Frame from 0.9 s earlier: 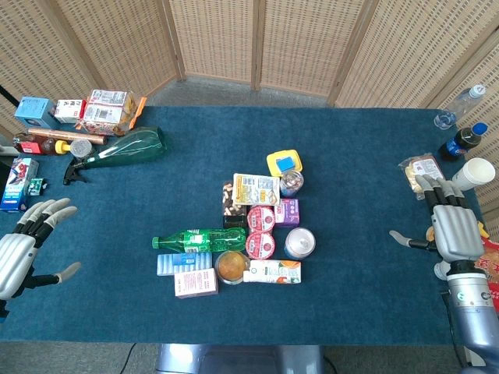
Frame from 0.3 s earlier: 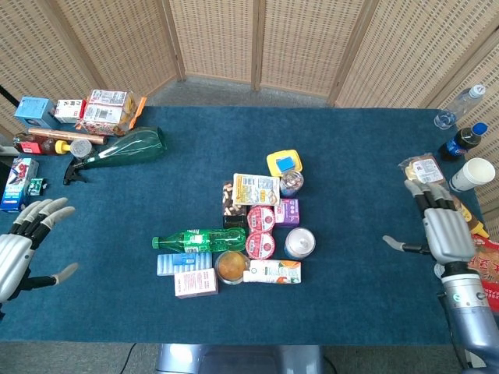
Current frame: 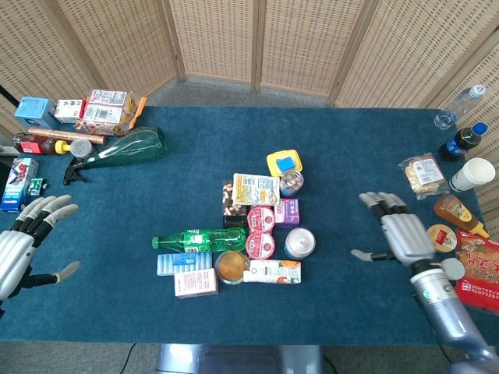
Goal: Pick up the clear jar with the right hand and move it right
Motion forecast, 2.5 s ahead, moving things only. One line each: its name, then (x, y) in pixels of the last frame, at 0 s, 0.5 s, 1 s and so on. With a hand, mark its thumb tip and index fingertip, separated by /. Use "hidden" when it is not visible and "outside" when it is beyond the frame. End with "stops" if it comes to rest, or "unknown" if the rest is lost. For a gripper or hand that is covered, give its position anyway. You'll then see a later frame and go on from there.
clear jar with silver lid: (299, 244) (299, 244) (299, 244) (301, 247) (319, 217) (329, 199)
left robot hand: (79, 263)/(77, 207) (76, 263)/(74, 206) (72, 263)/(68, 207) (66, 263)/(61, 208) (68, 266)/(63, 210) (69, 267)/(65, 211)
right robot hand: (352, 252)/(360, 196) (306, 265)/(302, 210) (295, 268)/(288, 216) (299, 263)/(292, 229) (314, 234)/(313, 198) (324, 217)/(326, 180)

